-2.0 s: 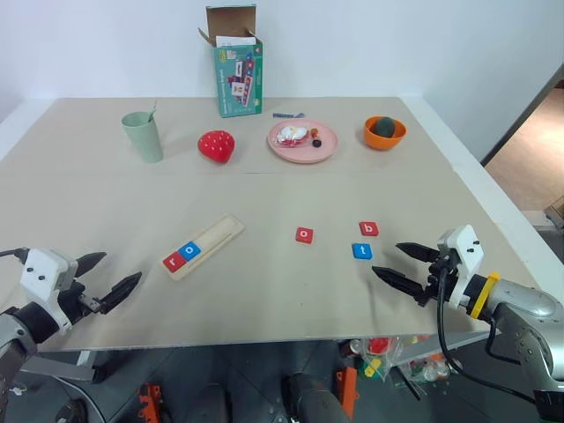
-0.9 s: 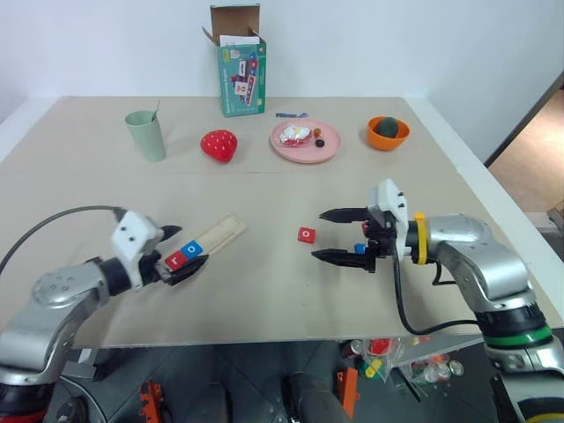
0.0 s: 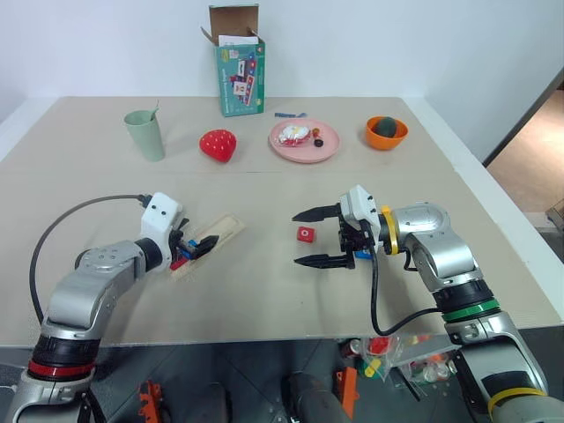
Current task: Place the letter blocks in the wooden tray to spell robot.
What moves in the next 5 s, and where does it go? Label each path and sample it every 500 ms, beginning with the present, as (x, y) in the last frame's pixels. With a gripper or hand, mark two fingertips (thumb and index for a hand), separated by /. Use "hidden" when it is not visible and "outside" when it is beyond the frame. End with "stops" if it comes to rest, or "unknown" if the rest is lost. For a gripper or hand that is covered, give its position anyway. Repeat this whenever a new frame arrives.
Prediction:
wooden tray: (204, 247) (204, 247) (203, 245) (210, 249) (225, 257) (240, 265) (261, 262) stops
red letter r block: (175, 262) (175, 262) (175, 260) (175, 260) hidden hidden (227, 260) (231, 260) stops
blue letter o block: (189, 251) (189, 251) (191, 249) (197, 252) (210, 257) (222, 263) (244, 259) stops
left gripper: (189, 219)/(219, 236) (201, 220)/(227, 241) (200, 225)/(225, 246) (209, 229)/(230, 253) (228, 238)/(240, 267) (247, 247)/(250, 280) (269, 245)/(270, 278) (271, 243)/(274, 276) (268, 240)/(272, 278) (270, 230)/(285, 269) (272, 232)/(289, 275)
right gripper: (292, 219)/(293, 261) (294, 215)/(293, 256) (294, 216)/(293, 256) (296, 215)/(295, 255) (301, 214)/(299, 253) (305, 212)/(303, 250) (315, 218)/(313, 255) (315, 215)/(312, 252) (324, 208)/(321, 238) (341, 206)/(358, 215) (351, 214)/(380, 213)

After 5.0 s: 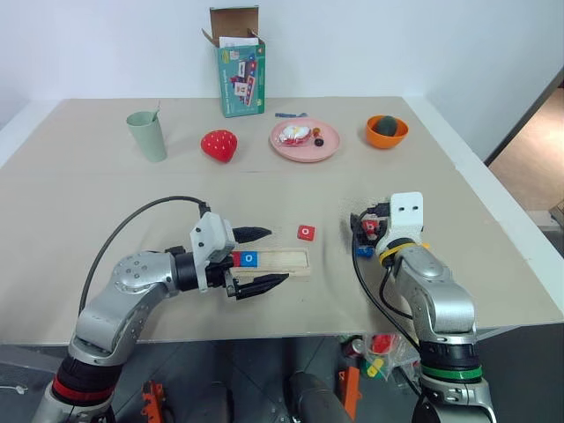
red letter b block: (369, 228) (368, 226) (367, 223) (344, 256) (328, 262) (326, 261) (326, 261) (326, 261) (326, 261) (325, 260) (321, 258)
left gripper: (272, 232)/(289, 275) (278, 240)/(293, 284) (278, 245)/(293, 289) (277, 249)/(293, 295) (273, 255)/(288, 300) (274, 254)/(288, 300) (279, 256)/(292, 303) (276, 258)/(290, 305) (275, 259)/(290, 306) (274, 257)/(288, 303) (270, 251)/(287, 295)
right gripper: (351, 214)/(380, 213) (350, 223)/(381, 226) (357, 223)/(377, 223) (334, 256)/(352, 249) (313, 263)/(337, 247) (314, 232)/(342, 208) (330, 269)/(323, 231) (326, 274)/(317, 238) (322, 274)/(316, 243) (322, 271)/(318, 249) (320, 267)/(317, 249)

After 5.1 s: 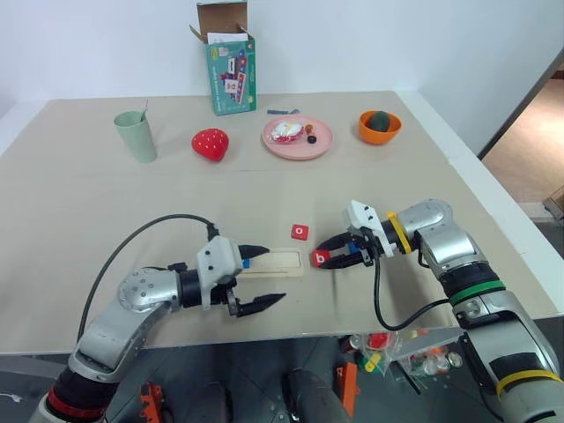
red letter b block: (321, 258) (271, 249) (265, 254) (259, 259) (258, 259) (258, 259) (256, 259) stops
red letter o block: (300, 233) hidden hidden hidden hidden hidden hidden (296, 231) (293, 233) (284, 242) (276, 258)
left gripper: (270, 250)/(286, 293) (219, 238)/(239, 273) (212, 247)/(232, 284) (213, 247)/(232, 284) (215, 247)/(234, 285) (216, 249)/(235, 287) (221, 251)/(238, 292) (228, 254)/(243, 298) (226, 255)/(241, 298) (222, 255)/(239, 296) (221, 254)/(238, 295)
right gripper: (319, 266)/(316, 249) (268, 257)/(267, 240) (261, 263)/(262, 245) (253, 268)/(254, 250) (251, 268)/(253, 249) (251, 266)/(253, 243) (265, 249)/(273, 219) (291, 237)/(302, 215) (288, 241)/(294, 223) (281, 252)/(283, 233) (274, 268)/(274, 249)

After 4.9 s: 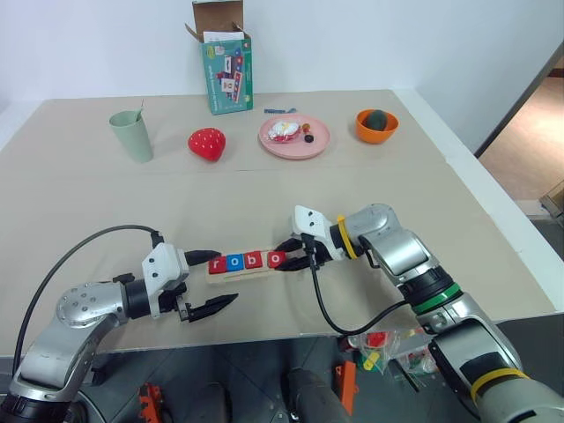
right gripper: (274, 268)/(274, 249) (272, 268)/(273, 249) (270, 262)/(270, 244) (271, 263)/(270, 245) (269, 265)/(268, 245) (267, 262)/(265, 234) (268, 247)/(267, 225) (275, 239)/(275, 236) (279, 245)/(279, 242) (277, 252)/(277, 248) (280, 251)/(281, 246)

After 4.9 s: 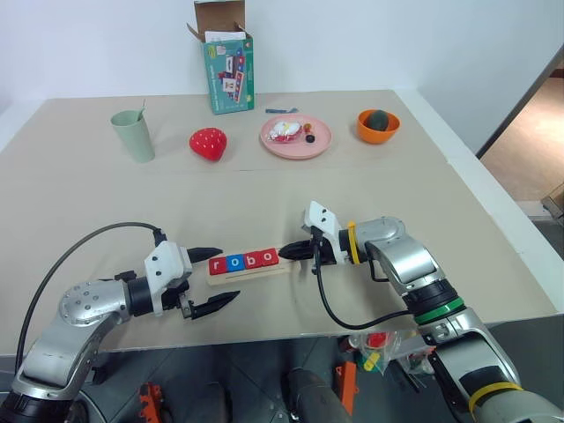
blue letter t block: hidden (357, 246) (357, 246) (357, 246) (357, 246) (357, 246) (357, 245) (357, 245) (335, 246) (307, 249) (288, 253)
left gripper: (223, 251)/(241, 292) (238, 246)/(257, 288) (248, 259)/(264, 304) (251, 257)/(266, 303) (254, 256)/(269, 301) (254, 259)/(268, 304) (250, 260)/(265, 305) (246, 262)/(263, 307) (241, 258)/(258, 300) (234, 254)/(253, 291) (231, 250)/(251, 286)
right gripper: (279, 255)/(279, 251) (287, 235)/(291, 225) (344, 228)/(362, 208) (346, 236)/(358, 211) (349, 243)/(355, 213) (348, 256)/(351, 225) (350, 254)/(350, 229) (351, 252)/(350, 233) (330, 253)/(329, 237) (303, 257)/(300, 240) (284, 262)/(281, 244)
human hand: outside outside outside outside outside (2, 317)/(33, 285) (11, 323)/(50, 290) (19, 330)/(67, 294) outside outside outside

